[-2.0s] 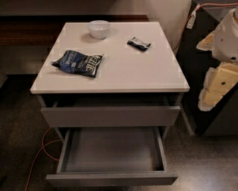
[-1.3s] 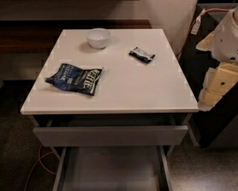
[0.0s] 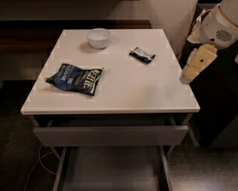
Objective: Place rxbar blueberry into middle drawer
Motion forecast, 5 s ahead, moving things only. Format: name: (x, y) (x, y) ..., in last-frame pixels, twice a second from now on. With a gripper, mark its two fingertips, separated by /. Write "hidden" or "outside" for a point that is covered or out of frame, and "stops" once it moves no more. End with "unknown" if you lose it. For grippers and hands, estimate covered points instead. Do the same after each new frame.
dark blue RXBAR snack bar: (142, 56) (142, 56) (142, 56) (142, 56) (142, 56) (142, 56) (142, 56) (142, 55) (137, 57) (136, 59) (135, 65)
robot gripper with yellow fingers: (183, 81)/(188, 39) (168, 74)/(179, 39) (158, 69)/(171, 40) (151, 66)/(164, 43) (143, 63)/(157, 46) (139, 63)/(153, 47) (137, 63)/(149, 49) (140, 61)/(146, 52) (138, 60)/(141, 53) (137, 60)/(139, 55) (138, 62)/(138, 59)

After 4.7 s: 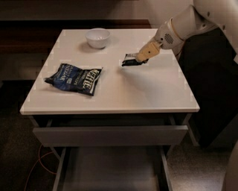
dark blue RXBAR snack bar: (135, 60) (136, 68) (136, 76) (134, 84) (133, 93) (132, 94) (131, 95) (129, 100) (124, 112) (121, 124) (118, 136)
robot gripper with yellow fingers: (137, 60)/(139, 56) (138, 64)/(138, 60) (138, 68)/(137, 65) (136, 75)/(134, 72) (135, 84)/(133, 80) (134, 85)/(132, 82) (133, 86)/(131, 83) (131, 91)/(130, 88) (127, 104)/(126, 101) (124, 118)/(123, 115) (121, 130)/(120, 127)

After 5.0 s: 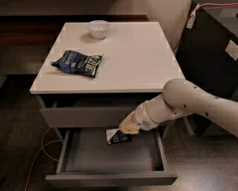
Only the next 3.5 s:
dark blue RXBAR snack bar: (118, 136) (115, 139) (113, 143) (112, 147) (112, 151) (112, 155) (114, 157) (116, 157)
robot gripper with yellow fingers: (121, 130)/(120, 127) (118, 134)/(116, 131) (116, 139)/(115, 136) (115, 143)/(114, 140) (114, 148)/(113, 145) (114, 152)/(114, 149) (116, 154)/(116, 150) (117, 154)/(117, 151)

